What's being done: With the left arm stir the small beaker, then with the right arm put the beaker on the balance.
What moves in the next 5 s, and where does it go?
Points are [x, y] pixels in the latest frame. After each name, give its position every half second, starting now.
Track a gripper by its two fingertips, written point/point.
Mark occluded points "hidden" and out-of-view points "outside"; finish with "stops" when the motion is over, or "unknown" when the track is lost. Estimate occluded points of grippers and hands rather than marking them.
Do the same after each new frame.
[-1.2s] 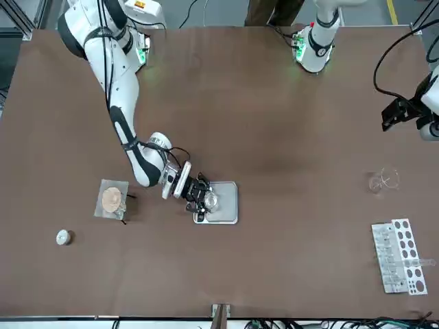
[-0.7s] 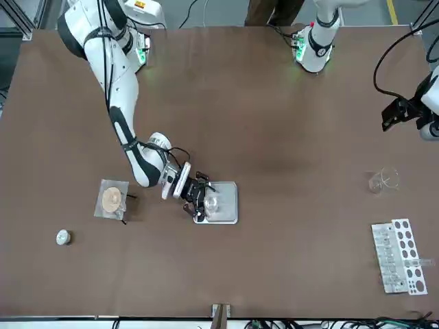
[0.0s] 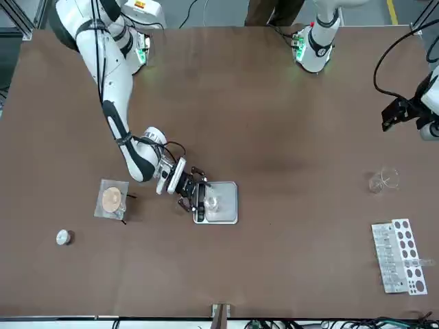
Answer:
left gripper: [210, 185]/[196, 211] [207, 179]/[193, 202] [204, 175]/[191, 200] [198, 171]/[187, 198] [189, 173]/[173, 194] [179, 174]/[159, 191] [150, 165]/[126, 173] [105, 146]/[79, 147] [68, 127]/[39, 127] [49, 113]/[16, 116] [41, 109]/[7, 110]

